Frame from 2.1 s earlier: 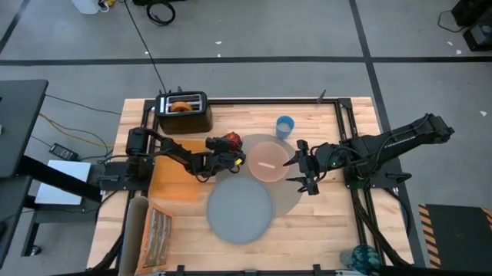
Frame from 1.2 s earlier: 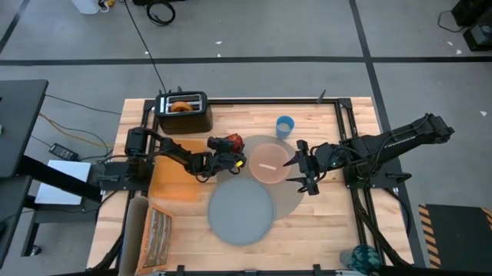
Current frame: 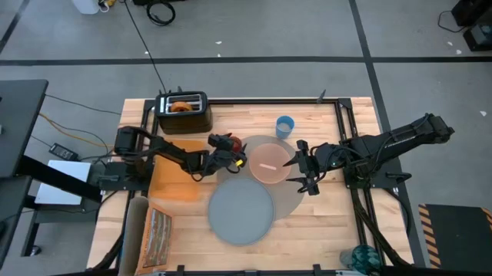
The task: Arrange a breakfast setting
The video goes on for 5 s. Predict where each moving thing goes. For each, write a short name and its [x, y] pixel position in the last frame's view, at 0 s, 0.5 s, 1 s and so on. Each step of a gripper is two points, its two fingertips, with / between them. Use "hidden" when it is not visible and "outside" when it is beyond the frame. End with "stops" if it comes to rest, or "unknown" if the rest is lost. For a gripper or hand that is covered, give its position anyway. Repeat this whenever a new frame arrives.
robot's left gripper: [232, 134]/[247, 144] [232, 125]/[247, 136] [202, 102]/[217, 114] [187, 89]/[202, 101] [189, 96]/[202, 106] [179, 99]/[191, 109] [181, 101]/[189, 112] [180, 102]/[183, 109] [182, 103]/[184, 109] stops
robot's right gripper: [286, 180]/[283, 167] [286, 180]/[284, 167] [287, 180]/[284, 167] [287, 180]/[284, 167] [288, 181]/[285, 168] [288, 182]/[285, 169] [289, 184]/[286, 171] [291, 188]/[287, 175] [292, 188]/[288, 175] [294, 192]/[290, 179] [294, 193]/[290, 180]

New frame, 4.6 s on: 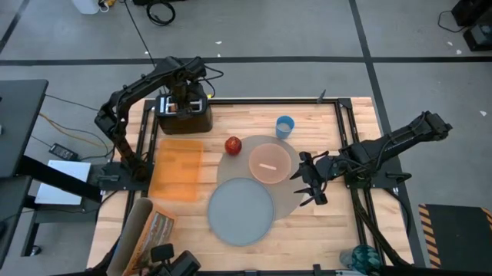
bagel half: [181, 108] [191, 105] [201, 102] [208, 100] hidden [243, 198] [244, 203] [242, 206] stops
robot's left gripper: [182, 105]/[183, 108] [181, 106]/[181, 107] [189, 90]/[189, 91] [212, 117]/[212, 118] [235, 176]/[234, 177] [237, 199]/[236, 200] [238, 206]/[238, 207] [234, 211]/[231, 215] [233, 207]/[230, 214] [209, 192]/[207, 199] [177, 183]/[176, 190]
robot's right gripper: [294, 193]/[290, 180] [294, 193]/[290, 180] [293, 192]/[289, 179] [290, 183]/[288, 170] [287, 173]/[287, 159] [287, 173]/[287, 160] [286, 177]/[285, 164] [285, 178]/[284, 163] [282, 178]/[280, 161] [280, 173]/[279, 156] [276, 167]/[277, 150]

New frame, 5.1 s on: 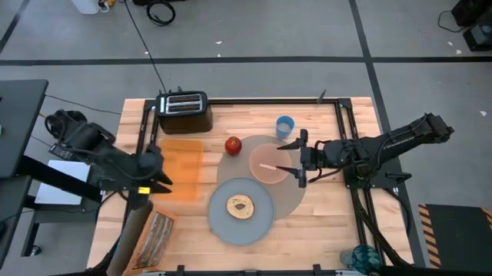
orange cereal box: [143, 238] [143, 238] [143, 238] [142, 239] [143, 239] [143, 240] [142, 236] [140, 230] [168, 216] [183, 200] [191, 191]
robot's left gripper: [172, 184]/[170, 192] [142, 208]/[143, 213] [123, 217]/[126, 221] [121, 217]/[126, 221] [128, 216]/[132, 220] [136, 214]/[141, 219] [146, 216]/[146, 217] [146, 217]/[146, 217] [155, 204]/[155, 204] [161, 188]/[161, 188] [167, 179]/[167, 179]
robot's right gripper: [276, 166]/[277, 149] [260, 178]/[261, 161] [246, 190]/[247, 173] [246, 189]/[247, 171] [246, 192]/[247, 174] [246, 191]/[246, 173] [247, 190]/[247, 172] [252, 203]/[250, 183] [244, 214]/[242, 192] [231, 212]/[230, 188] [223, 208]/[222, 183]

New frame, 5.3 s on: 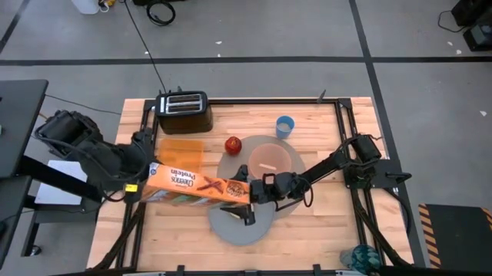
orange cereal box: [195, 187] [194, 181] [215, 165] [260, 147] [288, 146] [303, 148] [301, 151] [300, 154] [296, 158] [296, 159] [301, 156]
robot's left gripper: [173, 171]/[173, 171] [175, 168]/[175, 171] [159, 152]/[157, 164] [181, 143]/[184, 154] [201, 158]/[204, 168] [205, 155]/[210, 163] [210, 159]/[215, 167] stops
robot's right gripper: [220, 207]/[218, 183] [218, 195]/[218, 182] [240, 184]/[241, 172] [283, 161]/[285, 150] [315, 158]/[314, 147] [335, 157]/[332, 146] [333, 160]/[331, 149] [329, 159]/[326, 148] [326, 157]/[322, 146] [325, 159]/[321, 148] [333, 158]/[329, 147]

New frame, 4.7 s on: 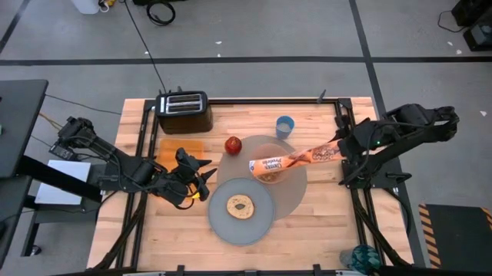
orange cereal box: [298, 158] [304, 155] [299, 154] [306, 151] [324, 146] [330, 145] [329, 134] [329, 130] [327, 130] [323, 132] [316, 141]
robot's left gripper: [212, 161]/[217, 168] [212, 161]/[217, 168] [212, 161]/[217, 169] [214, 162]/[219, 170] [223, 164]/[226, 174] [235, 165]/[236, 176] [245, 157]/[248, 166] [258, 146]/[260, 158] [288, 138]/[290, 156] [303, 142]/[302, 161] [303, 148]/[303, 153]
robot's right gripper: [328, 158]/[324, 147] [335, 157]/[331, 146] [327, 155]/[324, 144] [333, 156]/[330, 145] [350, 151]/[347, 140] [354, 150]/[351, 140] [357, 145]/[354, 133] [359, 145]/[355, 132] [354, 150]/[350, 137] [348, 150]/[346, 137] [342, 153]/[339, 134]

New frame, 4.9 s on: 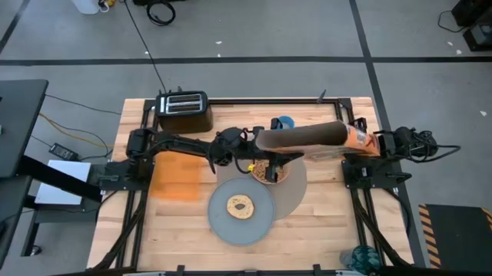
orange cereal box: [319, 140] [302, 145] [267, 175] [218, 212] [180, 229] [171, 234] [163, 238] [159, 234] stops
robot's left gripper: [304, 147]/[303, 156] [289, 148]/[289, 151] [241, 167]/[240, 170] [202, 200]/[200, 202] [162, 223]/[160, 224] [144, 229]/[141, 230] [158, 220]/[152, 224] [154, 213]/[140, 222] [143, 207]/[127, 217] [175, 149]/[174, 162] [199, 144]/[200, 152]
robot's right gripper: [342, 153]/[340, 136] [340, 158]/[336, 132] [338, 152]/[337, 127] [305, 158]/[306, 134] [273, 157]/[278, 133] [254, 154]/[263, 132] [250, 157]/[259, 136] [248, 161]/[257, 139] [248, 163]/[256, 142] [248, 172]/[252, 154] [254, 180]/[255, 166]

